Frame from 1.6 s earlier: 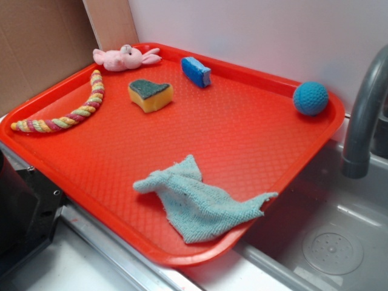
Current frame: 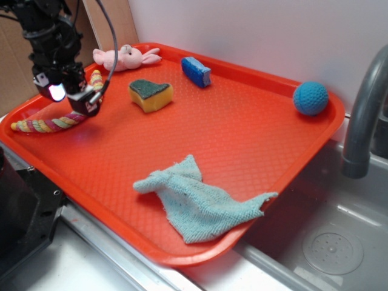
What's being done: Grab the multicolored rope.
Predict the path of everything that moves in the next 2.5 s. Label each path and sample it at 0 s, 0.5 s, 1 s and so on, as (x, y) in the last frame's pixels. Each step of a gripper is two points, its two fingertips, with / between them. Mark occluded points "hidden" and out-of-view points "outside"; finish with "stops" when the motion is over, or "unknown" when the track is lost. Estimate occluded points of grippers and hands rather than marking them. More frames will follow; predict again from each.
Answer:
multicolored rope: (74, 115) (72, 116) (71, 116) (68, 89) (64, 43) (61, 6)
robot's right gripper: (62, 101)/(90, 111) (65, 113)/(91, 124) (72, 119)/(86, 125) (55, 69)/(70, 72) outside outside

